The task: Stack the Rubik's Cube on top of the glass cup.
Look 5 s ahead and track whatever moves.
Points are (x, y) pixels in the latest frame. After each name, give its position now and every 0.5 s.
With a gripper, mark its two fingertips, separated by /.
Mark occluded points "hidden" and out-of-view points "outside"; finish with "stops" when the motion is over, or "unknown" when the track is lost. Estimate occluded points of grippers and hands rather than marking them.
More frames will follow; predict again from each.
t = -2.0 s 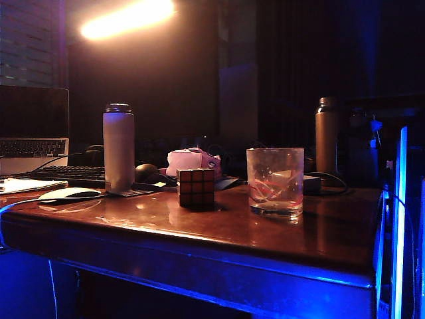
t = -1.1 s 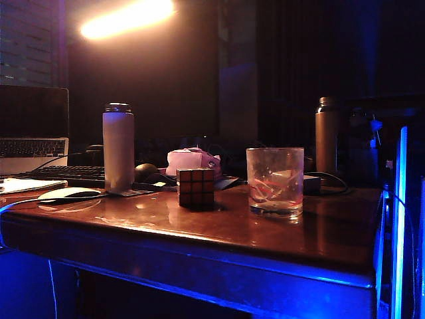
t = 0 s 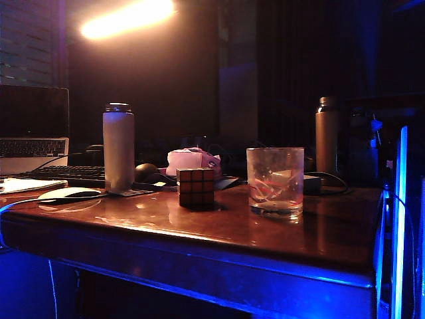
Rubik's Cube: (197, 187) (197, 187) (197, 187) (197, 187) (197, 187) (197, 187) (198, 188) (202, 174) (214, 102) (257, 70) (278, 85)
robot's right gripper: outside (272, 53)/(273, 54) (202, 127)/(203, 127) (174, 152)/(213, 155) (170, 170)/(209, 171) (172, 182)/(212, 182) (173, 190)/(213, 191) (179, 182)/(206, 183) (190, 99)/(217, 101) (232, 78)/(261, 75) (247, 97)/(276, 93)

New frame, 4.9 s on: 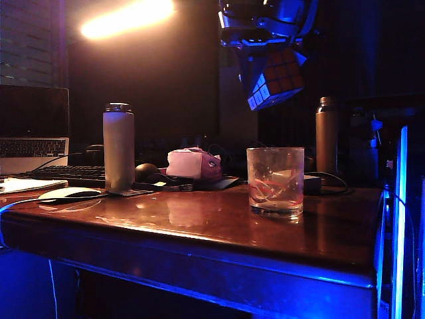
Rubik's Cube: (276, 80) (288, 108) (286, 120) (280, 126) (281, 123) (281, 118) (275, 125) (270, 133) (268, 135) stops
robot's right gripper: (248, 96)/(277, 92) (255, 131)/(283, 125) (259, 131)/(287, 126) (251, 146)/(278, 141) (254, 146)/(282, 141) (255, 133)/(284, 130) (246, 131)/(274, 129) (244, 144)/(273, 142) (237, 139)/(278, 136) (265, 42)/(271, 42) outside

